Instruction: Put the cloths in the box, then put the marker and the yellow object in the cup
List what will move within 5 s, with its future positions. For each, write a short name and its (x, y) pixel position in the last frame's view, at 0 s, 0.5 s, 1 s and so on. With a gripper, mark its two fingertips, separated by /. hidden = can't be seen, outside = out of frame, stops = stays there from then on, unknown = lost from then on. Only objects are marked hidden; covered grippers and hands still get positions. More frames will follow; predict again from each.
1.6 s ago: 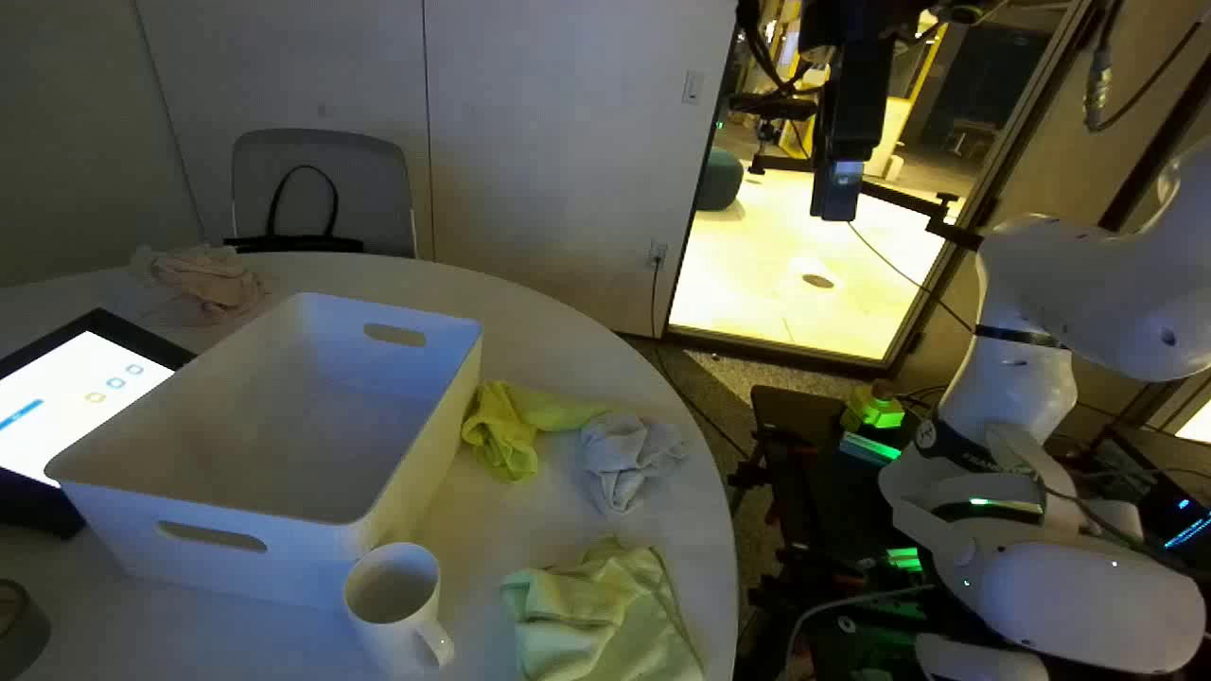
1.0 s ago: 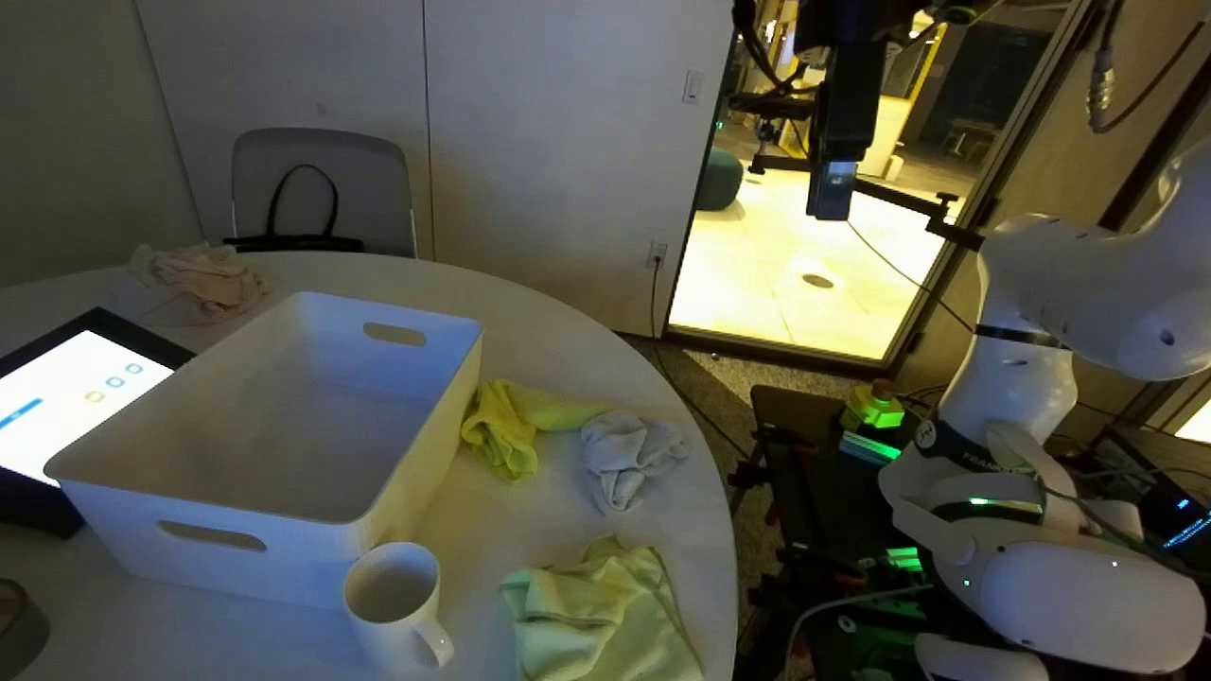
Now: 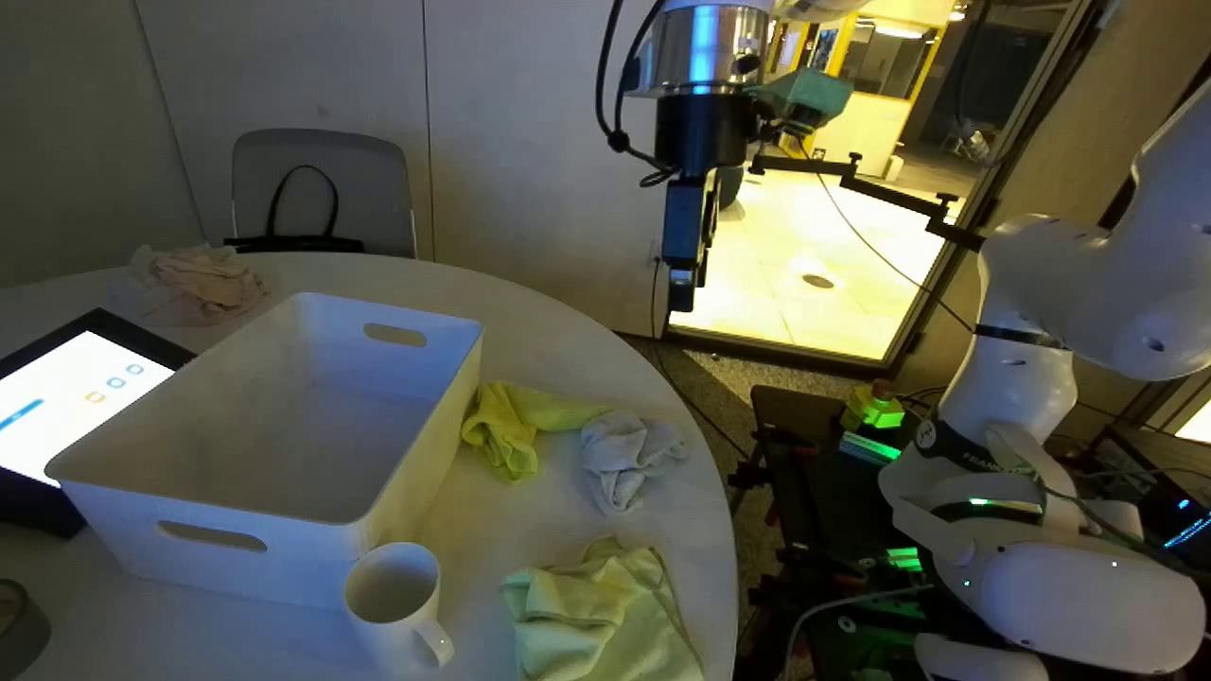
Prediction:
gripper: (692, 285)/(680, 309) (627, 331)/(605, 361) (595, 380)/(567, 414) (570, 411)/(541, 447) (555, 431)/(528, 469) (564, 432)/(542, 473) (554, 428)/(532, 468) (535, 436)/(509, 477) (530, 446)/(501, 486) (522, 456)/(499, 484) (514, 468)/(508, 475)

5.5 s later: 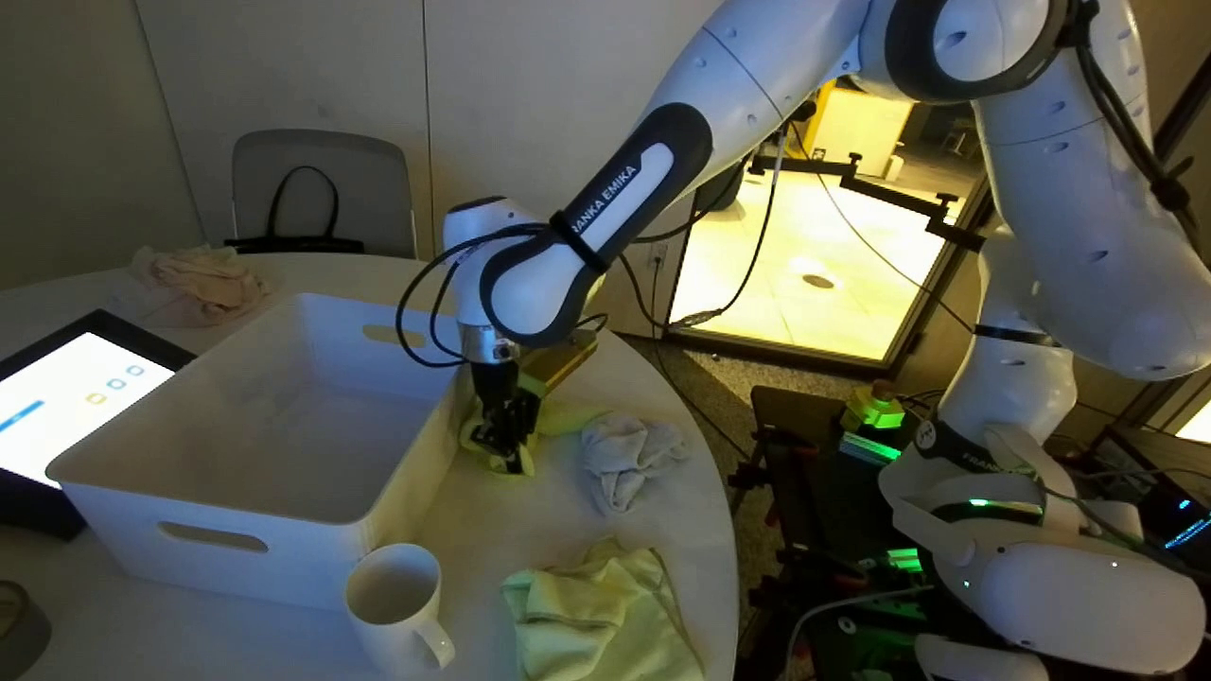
yellow-green cloth: (517, 428) (539, 409) (578, 349) (601, 277) (569, 230) (537, 182) (468, 177) (394, 206) (361, 235) (355, 286) (355, 354)
black and white marker: hidden hidden hidden (571, 451) (559, 461) stops
gripper: (519, 466)/(516, 468) (555, 405)/(553, 408) (611, 293)/(609, 295) (669, 187)/(668, 188) (666, 126)/(665, 127) (598, 58)/(596, 58) (495, 44)/(492, 46) (406, 85)/(402, 86) (370, 136)/(366, 137) (364, 152)/(360, 154) (367, 156)/(330, 171)

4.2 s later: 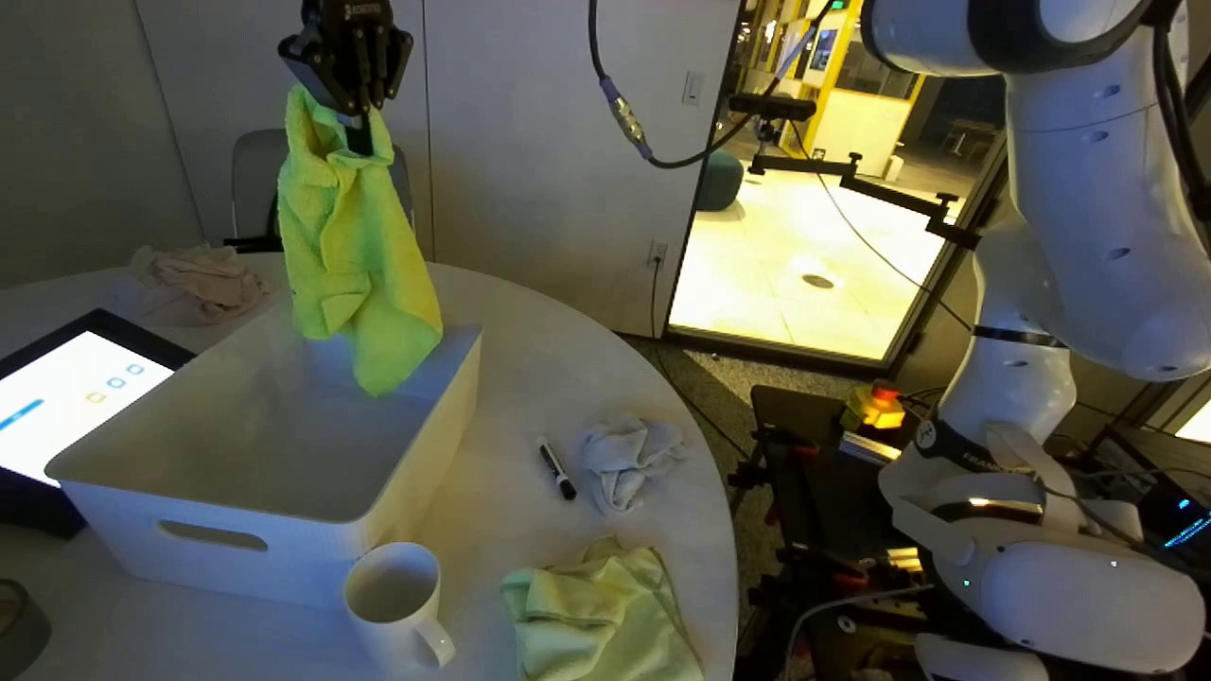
yellow-green cloth: (356, 246) (355, 313) (354, 381) (354, 435) stops
gripper: (368, 145)/(364, 147) (363, 155)/(348, 161) (374, 161)/(324, 182) (394, 241)/(338, 276) (453, 328)/(402, 370) (542, 401)/(495, 440) (574, 453)/(522, 485) (581, 472)/(525, 495) (598, 484)/(544, 505) stops

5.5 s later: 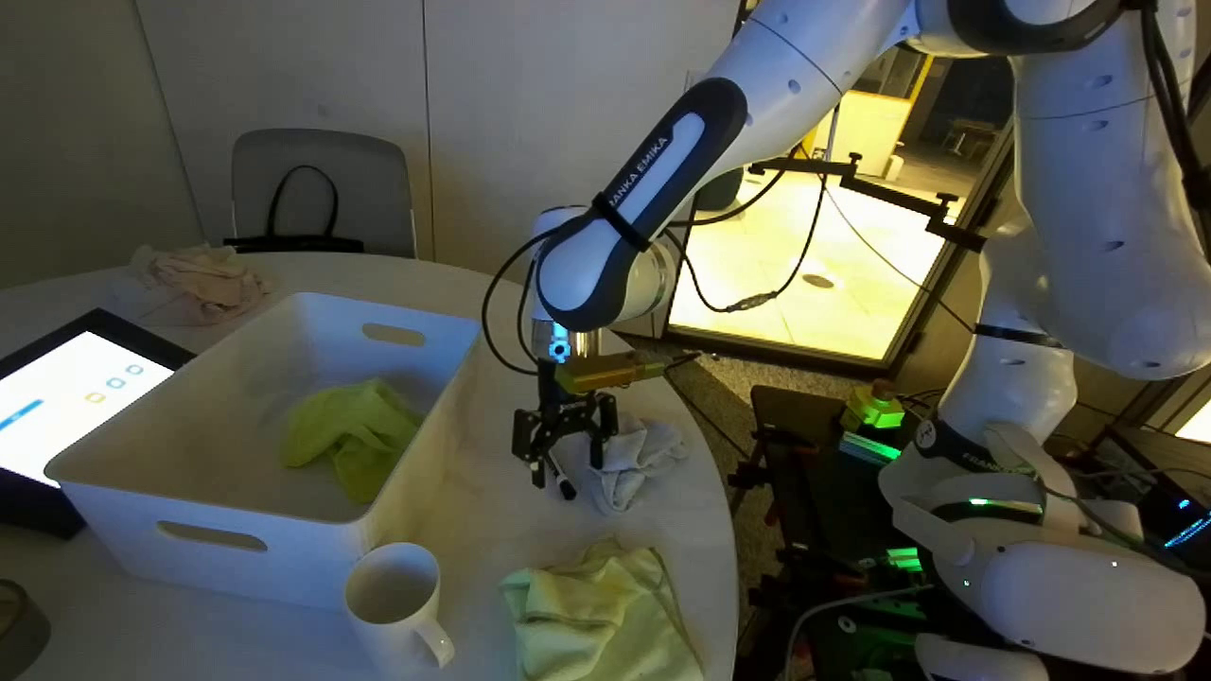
gripper: (595, 467)/(543, 485) (584, 466)/(526, 482) (581, 478)/(521, 492) (586, 479)/(526, 491) (584, 467)/(526, 476) (575, 463)/(517, 470) (571, 462)/(513, 470) (563, 461)/(520, 467) (561, 462)/(529, 467) (558, 464)/(543, 467) (568, 463)/(553, 467)

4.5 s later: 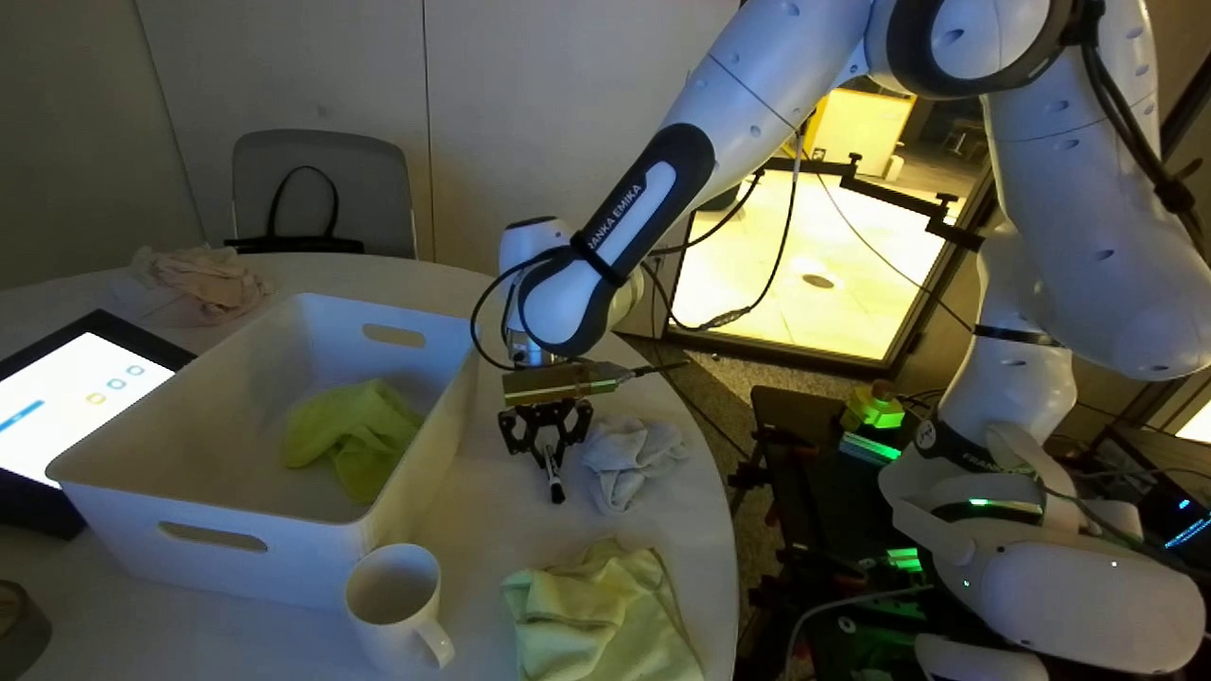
black and white marker: (552, 471) (560, 446) (567, 421) (555, 397) (506, 375) (455, 360) (404, 390) (385, 447) (397, 500) (391, 522) (362, 530)
gripper: (559, 464)/(543, 467) (570, 462)/(554, 466) (585, 424)/(570, 429) (567, 387)/(549, 391) (519, 361)/(498, 366) (463, 345)/(439, 350) (406, 368)/(380, 377) (368, 420)/(342, 436) (380, 479)/(360, 501) (373, 502)/(355, 523) (334, 507)/(316, 530)

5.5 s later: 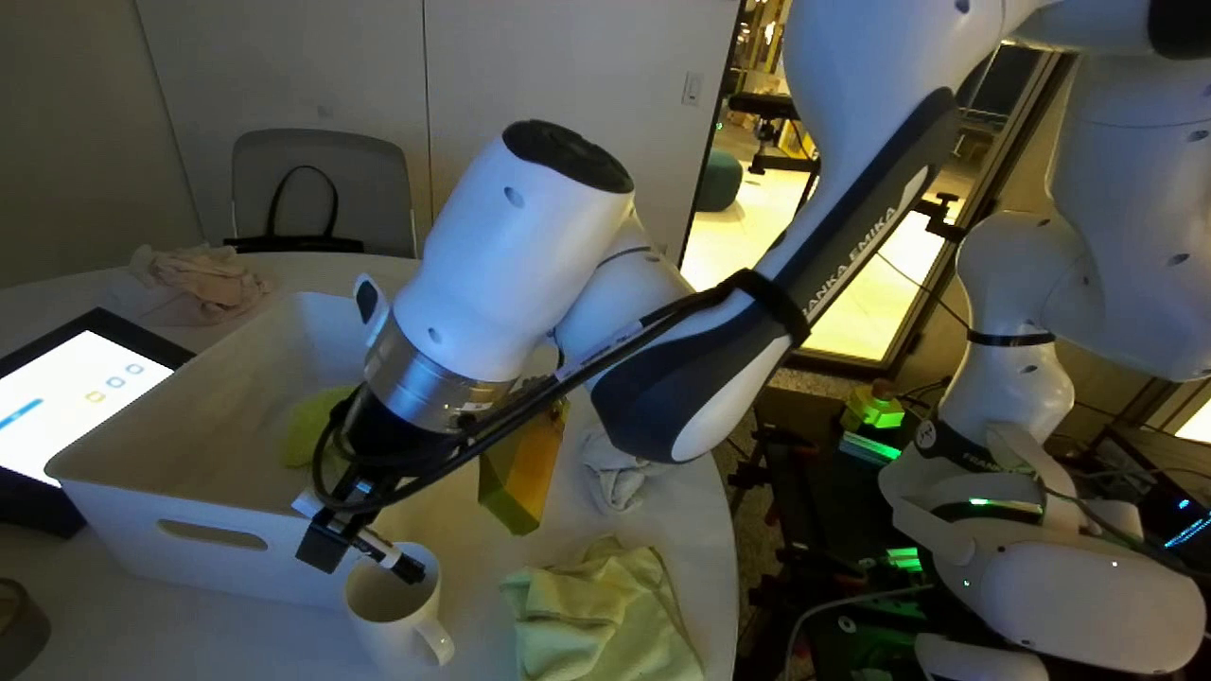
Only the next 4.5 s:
black and white marker: (360, 539) (363, 530) (363, 535) (359, 540) (351, 549) (347, 558) (359, 572) (370, 582) (377, 587) (384, 593)
gripper: (343, 525)/(327, 548) (346, 516)/(332, 538) (345, 524)/(331, 547) (344, 531)/(332, 555) (333, 538)/(319, 562) (327, 548)/(314, 573) (336, 552)/(322, 577) (352, 526)/(314, 602) (424, 523)/(417, 616) (515, 511)/(535, 597)

